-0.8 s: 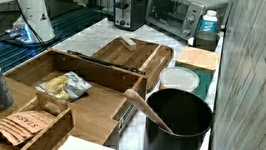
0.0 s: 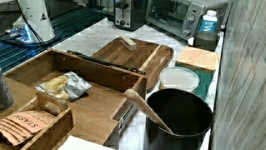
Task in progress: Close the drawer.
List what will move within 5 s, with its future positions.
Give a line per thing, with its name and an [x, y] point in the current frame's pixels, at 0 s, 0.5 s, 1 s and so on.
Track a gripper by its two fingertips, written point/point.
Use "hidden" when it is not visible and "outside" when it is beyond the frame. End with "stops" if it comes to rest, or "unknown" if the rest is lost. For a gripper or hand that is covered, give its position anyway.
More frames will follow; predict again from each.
wooden drawer with black handle: [78, 87] [78, 87] [78, 87] [78, 87] [77, 88] [74, 91] [61, 103] [45, 119] [35, 128] stops
bag of chips: [64, 87] [64, 87] [64, 87] [64, 87] [63, 88] [60, 90] hidden hidden hidden hidden hidden
black robot gripper: outside outside [127, 43]/[129, 43] [124, 53]/[126, 52] [118, 62]/[120, 61] [109, 69]/[111, 68] [96, 81]/[98, 80] [81, 95]/[83, 93] [72, 103]/[75, 102] stops

